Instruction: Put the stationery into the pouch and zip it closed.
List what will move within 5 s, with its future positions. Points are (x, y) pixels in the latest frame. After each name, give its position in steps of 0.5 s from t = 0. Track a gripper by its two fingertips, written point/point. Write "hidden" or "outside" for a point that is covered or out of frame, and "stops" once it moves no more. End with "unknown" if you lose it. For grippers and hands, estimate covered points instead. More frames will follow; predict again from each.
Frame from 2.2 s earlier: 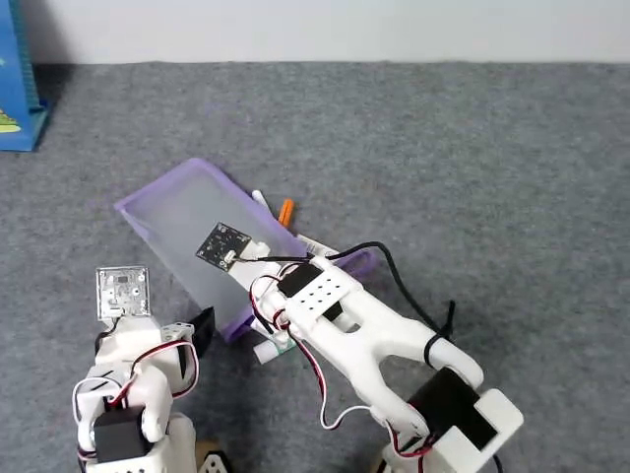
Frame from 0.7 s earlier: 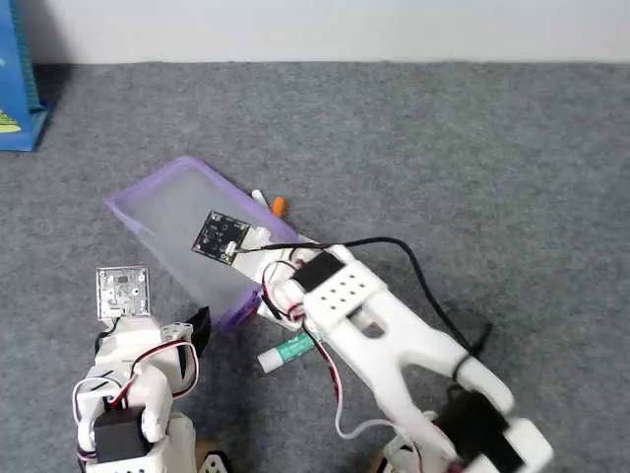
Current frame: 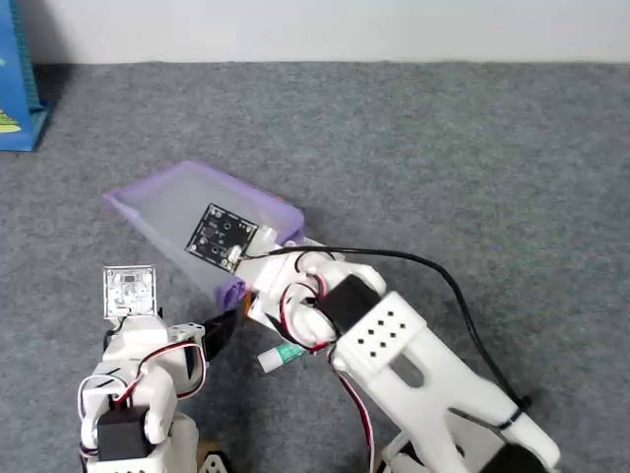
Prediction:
purple mesh zipper pouch: (206, 229) (210, 234) (210, 235) (214, 233) (227, 237) (238, 238) (255, 237) (256, 244) (217, 257) (181, 262) (175, 266)
orange and black marker: (264, 256) (264, 256) (264, 256) (261, 256) (252, 254) (250, 253) stops
left gripper: (161, 309)/(236, 310) (161, 309)/(237, 308) (162, 308)/(220, 306) (165, 306)/(182, 305) (165, 306)/(175, 305) (165, 306)/(180, 304) (168, 302)/(215, 300) (163, 302)/(200, 306) (145, 301)/(163, 306) (107, 298)/(119, 302) (99, 295)/(111, 299)
right gripper: (259, 268)/(267, 260) (265, 274)/(273, 266) (264, 280)/(276, 266) (265, 283)/(287, 257) (293, 279)/(321, 248) (332, 291)/(358, 258) (326, 314)/(358, 279) (331, 323)/(365, 288) (344, 304)/(383, 274) (358, 287)/(403, 265) (350, 289)/(390, 268)

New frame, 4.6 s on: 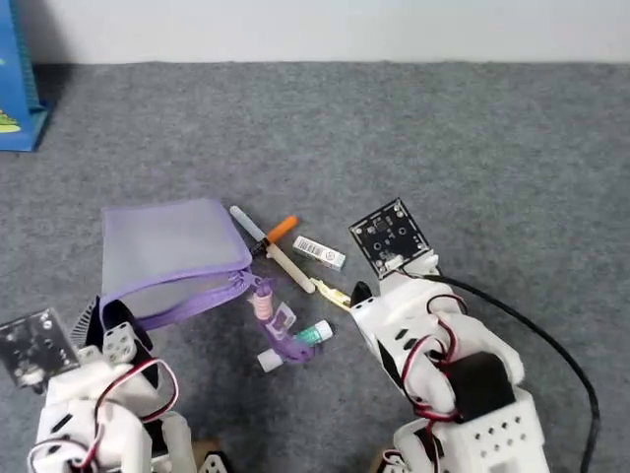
small yellow pen: (345, 302) (345, 302) (345, 302) (349, 311) (362, 335) (345, 302) (273, 290) (230, 260) (182, 245) (171, 263) (166, 279)
right gripper: (360, 284)/(408, 263) (348, 290)/(385, 269) (335, 296)/(363, 274) (330, 299)/(348, 281) (334, 297)/(343, 288) (322, 293)/(336, 284) (249, 300)/(274, 266) (206, 268)/(227, 238) (165, 250)/(187, 225) (174, 244)/(202, 213) (243, 243)/(289, 207)

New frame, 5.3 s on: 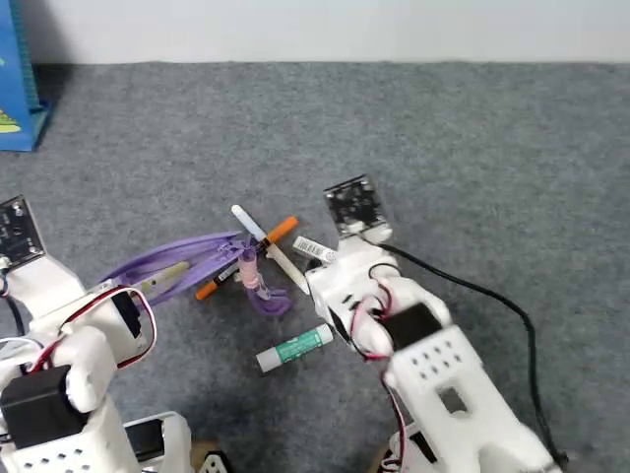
eraser with barcode sleeve: (319, 252) hidden hidden hidden (340, 248) (301, 272) (237, 279) (200, 260) (173, 249) (176, 241) (159, 236)
right gripper: (311, 270)/(362, 245) (299, 271)/(340, 245) (304, 261)/(328, 238) (313, 255)/(332, 238) (317, 248)/(338, 231) (275, 266)/(307, 248) (211, 278)/(247, 253) (172, 260)/(193, 233) (149, 249)/(168, 225) (154, 240)/(172, 219) (138, 234)/(157, 214)

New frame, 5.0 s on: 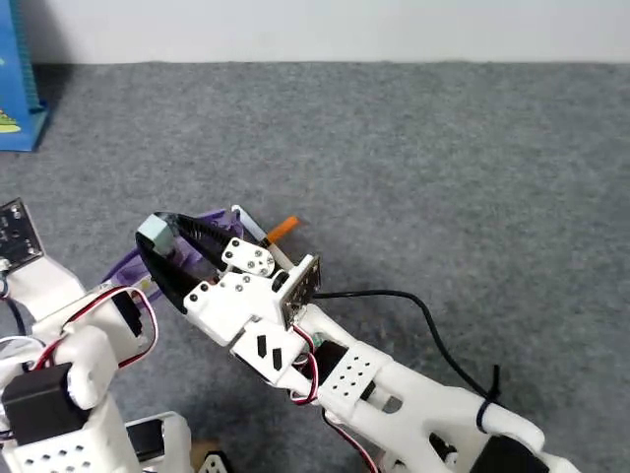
purple mesh zipper pouch: (171, 257) (172, 265) (176, 267) (166, 273) (147, 274) stops
small yellow pen: (150, 281) (151, 280) (154, 281) (146, 285) (128, 289) stops
eraser with barcode sleeve: (159, 236) (171, 268) (170, 272) (165, 273) (149, 273) (146, 276) stops
cream pen with pale blue cap: (273, 249) (273, 249) (273, 249) (273, 249) (273, 249) (277, 244) (298, 249) (347, 272) (363, 284) (361, 286) (362, 290)
orange and black marker: (247, 257) (247, 257) (247, 257) (247, 257) (247, 257) (250, 258) (254, 264) (259, 279) stops
left gripper: (102, 287)/(112, 291) (102, 287)/(112, 291) (102, 287)/(112, 291) (96, 289)/(106, 293) (79, 292)/(89, 296) stops
right gripper: (138, 234)/(157, 214) (144, 230)/(185, 184) (241, 190)/(288, 169) (304, 284)/(359, 264) (282, 295)/(319, 268) (288, 272)/(308, 257) (305, 263)/(314, 255) (344, 280)/(356, 272) (351, 284)/(373, 271) (337, 273)/(363, 255) (336, 256)/(348, 248)

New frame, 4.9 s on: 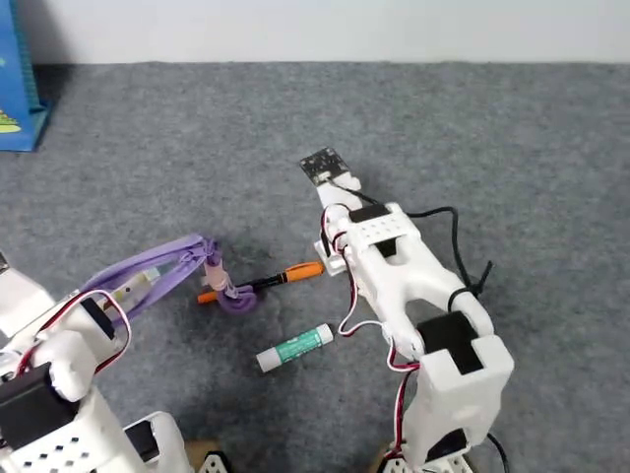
purple mesh zipper pouch: (148, 277) (148, 277) (151, 276) (154, 276) (160, 272) (161, 271) (161, 271) (161, 271) (161, 272) (158, 274) (155, 275)
small yellow pen: (126, 290) (126, 290) (129, 289) (131, 289) (138, 284) (139, 283) (139, 283) (139, 283) (138, 283) (136, 285) (133, 287)
cream pen with pale blue cap: (359, 286) (371, 308) (325, 294) (279, 280) (250, 284) (182, 290) (158, 288) (149, 285) (147, 287) (144, 288) (140, 288)
left gripper: (80, 293)/(90, 297) (80, 293)/(90, 297) (83, 292)/(93, 296) (87, 291)/(97, 295) (93, 287)/(103, 291) (94, 287)/(104, 291) (94, 287)/(104, 291) (94, 287)/(104, 291) (94, 287)/(104, 291) (90, 288)/(100, 292) (87, 288)/(97, 292)
right gripper: (336, 257)/(348, 248) (337, 253)/(348, 246) (294, 259)/(310, 245) (252, 264)/(272, 244) (236, 283)/(257, 256) (170, 296)/(187, 269) (159, 262)/(191, 223) (183, 227)/(233, 180) (262, 232)/(316, 204) (265, 254)/(300, 231) (268, 276)/(284, 259)

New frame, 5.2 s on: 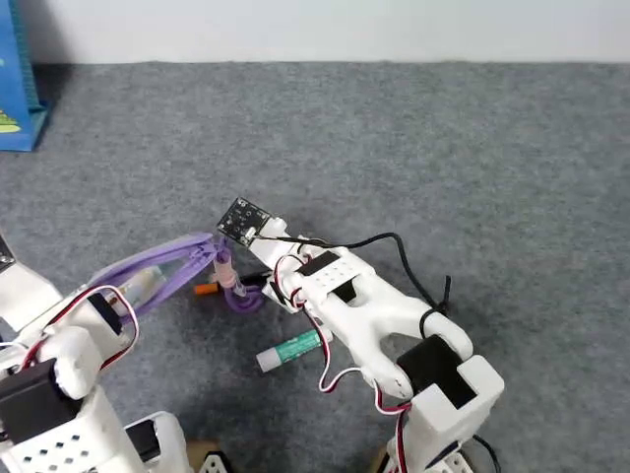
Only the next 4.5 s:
orange and black marker: (257, 280) (323, 275) (359, 289) (369, 305) (369, 305) (378, 324) (345, 320) (275, 293) (229, 259) (210, 237)
right gripper: (270, 285)/(278, 270) (325, 280)/(333, 270) (353, 293)/(366, 282) (340, 298)/(361, 278) (337, 286)/(346, 277) (352, 295)/(362, 287) (324, 290)/(337, 281) (259, 270)/(277, 259) (220, 248)/(237, 233) (202, 234)/(216, 216)

